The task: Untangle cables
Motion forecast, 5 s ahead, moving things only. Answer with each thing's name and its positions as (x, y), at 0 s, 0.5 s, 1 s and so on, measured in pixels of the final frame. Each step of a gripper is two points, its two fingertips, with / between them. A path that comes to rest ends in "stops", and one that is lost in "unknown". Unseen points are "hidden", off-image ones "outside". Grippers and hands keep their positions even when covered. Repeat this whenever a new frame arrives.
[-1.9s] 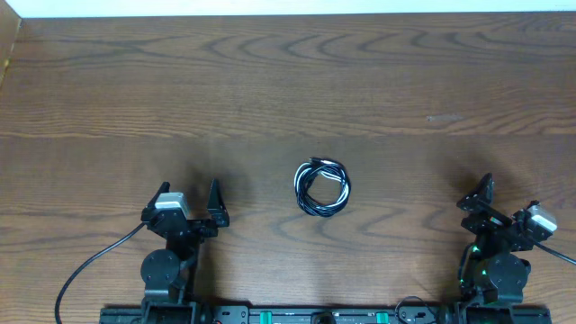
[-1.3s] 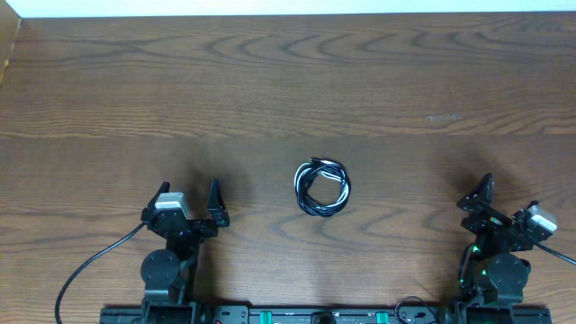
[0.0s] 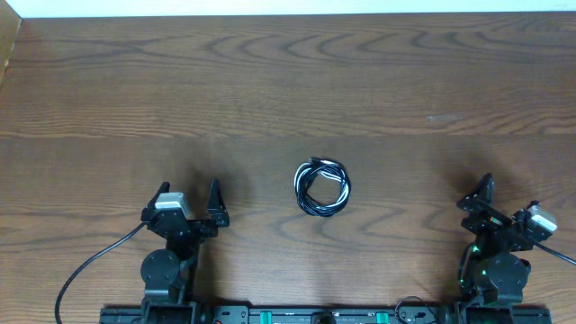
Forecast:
robot's left gripper: (169, 185)/(215, 182) (178, 184)/(221, 183) (196, 147)/(239, 149) (229, 141)/(264, 151) (259, 181)/(288, 184) (237, 183)/(281, 191) (256, 178)/(288, 182) (289, 198)/(319, 207) (294, 193)/(318, 199) (288, 192)/(311, 198) (298, 194)/(303, 195)
robot's right gripper: (488, 175)/(531, 200) (465, 167)/(511, 178) (445, 144)/(492, 148) (416, 128)/(457, 133) (358, 185)/(397, 179) (326, 186)/(359, 176) (341, 145)/(382, 137) (377, 141)/(421, 141) (376, 151)/(420, 151) stops

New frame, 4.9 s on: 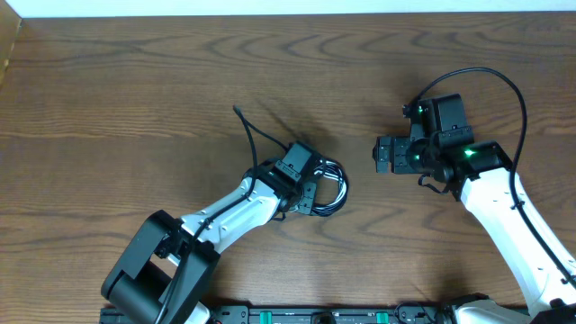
black cable: (321, 189) (335, 176) (348, 163) (361, 156) (360, 145) (333, 139) (342, 162) (339, 167) stops
white cable: (323, 182) (338, 169) (352, 156) (365, 149) (365, 139) (338, 138) (343, 159) (345, 164) stops
robot's left gripper: (293, 195)/(307, 198) (309, 187)/(311, 188) (332, 155)/(334, 156) (359, 153)/(360, 154) (326, 153)/(327, 154) (250, 149)/(252, 148) (289, 138)/(306, 142) (276, 155)/(287, 157) (265, 153)/(276, 153) stops
robot's right gripper: (374, 153)/(417, 153) (374, 153)/(417, 153) (359, 169)/(395, 161) (367, 152)/(374, 151) (413, 148)/(413, 148) (401, 127)/(401, 127) (385, 124)/(424, 129) (360, 154)/(400, 147) (323, 175)/(355, 159) (326, 169)/(347, 160) (325, 169)/(344, 161)

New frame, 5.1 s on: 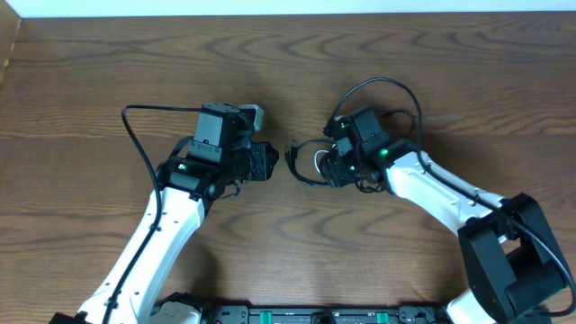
black cable: (337, 167) (336, 167) (339, 167) (341, 167) (341, 167) (341, 167) (344, 166) (335, 146) (336, 128) (368, 167) (377, 198)
white cable: (345, 165) (343, 165) (345, 166) (346, 168) (345, 168) (345, 168) (347, 167) (331, 148) (327, 132) (362, 165) (372, 186)
robot's left gripper: (263, 155)/(277, 155) (264, 155)/(275, 156) (264, 156)/(274, 156) (265, 157)/(273, 157) (265, 157)/(272, 157) (265, 157)/(272, 157) (265, 157)/(272, 157) (265, 157)/(272, 158) (273, 144)/(277, 144) (326, 138)/(335, 142) (345, 148)/(346, 149)
robot's right gripper: (321, 171)/(340, 162) (321, 177)/(332, 171) (327, 154)/(328, 154) (341, 132)/(360, 126) (317, 164)/(342, 154) (319, 175)/(338, 168) (328, 171)/(328, 171) (337, 83)/(337, 83) (353, 72)/(353, 72) (384, 78)/(389, 76) (362, 115)/(393, 101)

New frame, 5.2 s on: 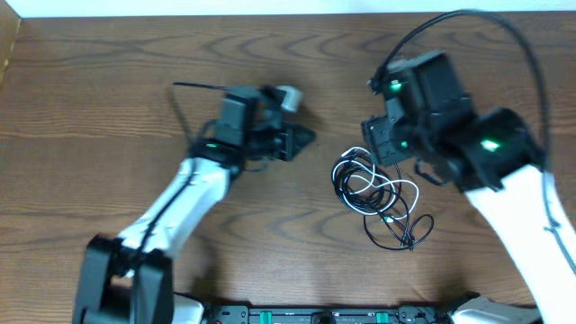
black cable: (377, 200) (377, 200) (377, 200) (377, 200) (374, 201) (352, 171) (287, 130) (308, 132) (338, 148) (346, 165) (346, 165)
white cable: (372, 185) (372, 185) (372, 185) (370, 185) (368, 186) (358, 167) (285, 121) (283, 125) (304, 138) (323, 141) (323, 141)
robot's left gripper: (311, 134)/(312, 134) (249, 145)/(251, 145) (245, 151)/(247, 151) (245, 154)/(247, 154) (245, 156)/(247, 156) (245, 157)/(247, 157) (245, 155)/(247, 155) (243, 149)/(244, 149) (248, 149)/(250, 149) (266, 150)/(268, 151) (267, 149)/(268, 149)
robot's right gripper: (365, 137)/(398, 125) (361, 191)/(392, 182) (350, 205)/(377, 198) (342, 189)/(353, 186) (334, 198)/(351, 193) (331, 175)/(331, 175) (320, 88)/(320, 88) (383, 107)/(383, 107) (472, 90)/(486, 95) (358, 132)/(406, 130) (331, 150)/(367, 138)

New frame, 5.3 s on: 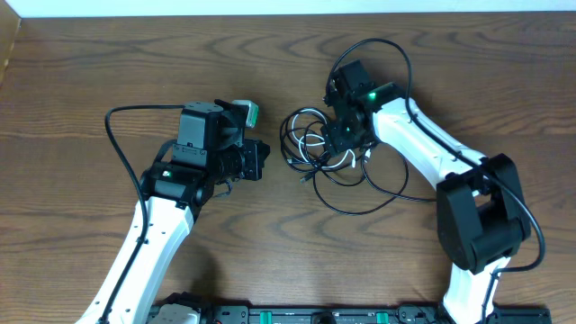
black cable: (346, 165) (331, 167) (357, 167) (363, 157) (356, 160) (362, 167) (361, 162) (354, 155) (332, 156) (317, 154) (329, 157)
white cable: (323, 141) (310, 148) (329, 113) (351, 67) (335, 84) (337, 84) (361, 92) (394, 90) (369, 113) (314, 111) (323, 111)
robot's left gripper: (267, 149)/(268, 149) (266, 151)/(268, 151) (266, 151)/(268, 151) (265, 148)/(274, 150) (289, 124)/(306, 134) (341, 124)/(359, 145) (344, 143)/(345, 144) (284, 144)/(285, 145) (236, 134)/(237, 134) (198, 128)/(199, 127) (280, 117)/(281, 118)
robot's right gripper: (328, 146)/(353, 137) (326, 151)/(326, 151) (334, 106)/(334, 106) (356, 61)/(356, 61) (343, 72)/(343, 72) (344, 76)/(344, 76) (358, 72)/(358, 72) (472, 43)/(472, 43) (527, 51)/(527, 51) (548, 57)/(555, 61) (422, 56)/(473, 54)

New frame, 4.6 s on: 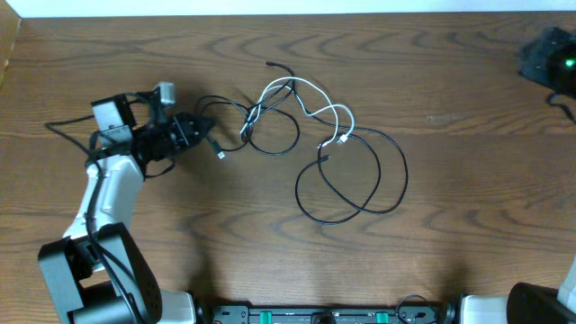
black cable: (314, 153) (333, 157) (337, 173) (330, 169) stops
white cable: (304, 108) (328, 112) (316, 147) (312, 148) (312, 148) (311, 148) (314, 146) (314, 146) (308, 149) (301, 151) (297, 153)
robot's left gripper: (211, 121)/(212, 120) (287, 115)/(287, 116) (285, 123)/(285, 131) (269, 114)/(269, 122) stops
robot's right gripper: (516, 49)/(537, 58) (416, 57)/(468, 56) (368, 86)/(410, 81) (332, 124)/(363, 93) (308, 146)/(319, 106) (284, 144)/(287, 126) (303, 106)/(303, 106) (308, 158)/(324, 124) (280, 135)/(287, 96) (271, 107)/(273, 104) (307, 88)/(307, 88)

